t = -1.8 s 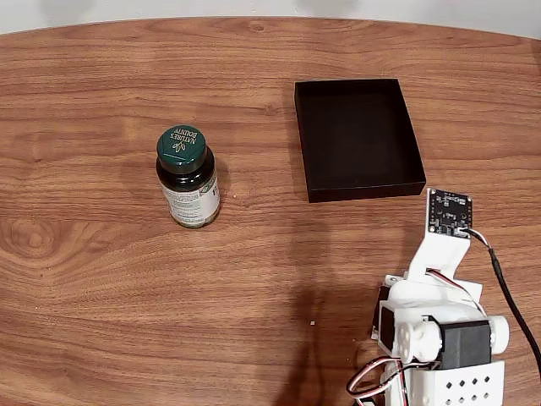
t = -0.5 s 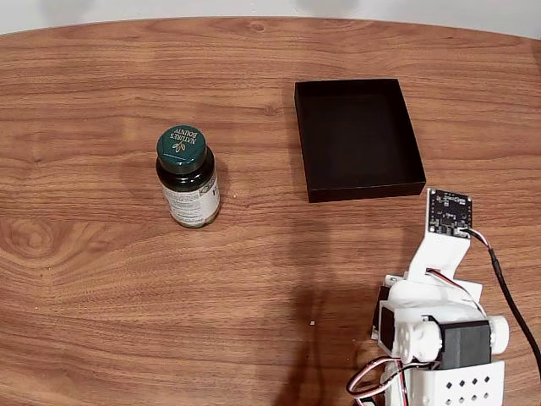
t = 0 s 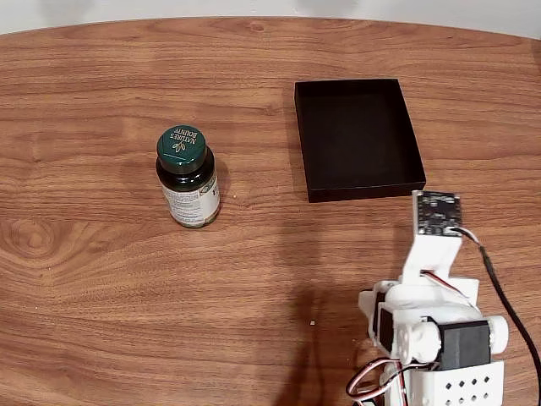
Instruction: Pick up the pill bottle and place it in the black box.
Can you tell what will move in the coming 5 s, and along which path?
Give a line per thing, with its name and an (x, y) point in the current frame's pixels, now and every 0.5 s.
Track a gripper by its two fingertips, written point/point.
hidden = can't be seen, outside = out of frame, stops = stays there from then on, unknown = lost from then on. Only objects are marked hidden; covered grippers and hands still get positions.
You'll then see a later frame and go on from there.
gripper: (418, 198)/(417, 213) (359, 157)/(357, 167) (319, 145)/(316, 154) (297, 136)/(288, 155) (291, 113)/(270, 143) (298, 97)/(270, 128) (289, 101)/(266, 132) (272, 110)/(253, 139) (254, 101)/(239, 127) (244, 95)/(232, 121) (222, 106)/(211, 130)

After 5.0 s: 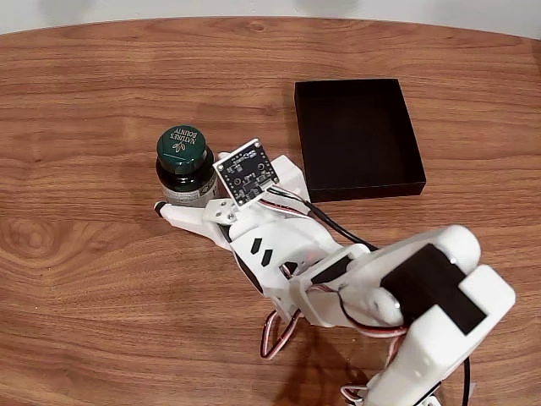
green-capped pill bottle: (188, 177) (188, 177) (183, 169) (187, 173) (245, 134) (302, 94) (344, 79) (359, 83) (367, 87) (369, 86) (355, 92)
gripper: (222, 106)/(211, 130) (210, 103)/(198, 125) (209, 100)/(198, 116) (214, 104)/(202, 120) (265, 69)/(249, 80) (357, 46)/(340, 47) (399, 51)/(384, 50) (413, 55)/(400, 55) (419, 51)/(406, 55) (414, 48)/(401, 55) (397, 60)/(381, 76)

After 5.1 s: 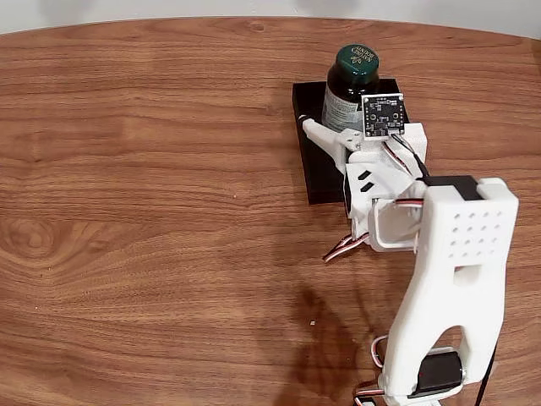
gripper: (394, 65)/(377, 82) (394, 69)/(373, 89) (414, 63)/(391, 83) (427, 58)/(405, 78) (412, 68)/(391, 90) (379, 81)/(369, 107) (372, 128)/(380, 147) (382, 159)/(385, 162) (393, 170)/(393, 170) (388, 182)/(388, 182) (382, 195)/(382, 195)

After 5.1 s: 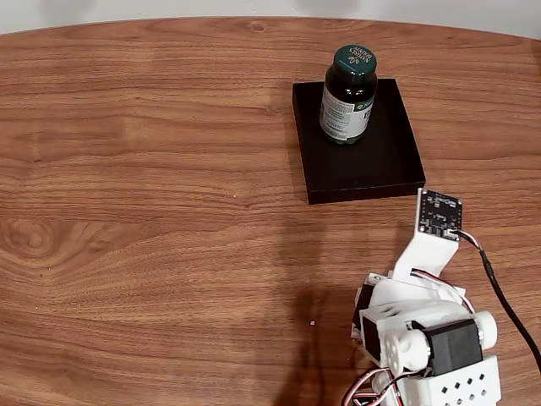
gripper: (380, 196)/(380, 196) (391, 200)/(391, 200) (397, 200)/(397, 200) stops

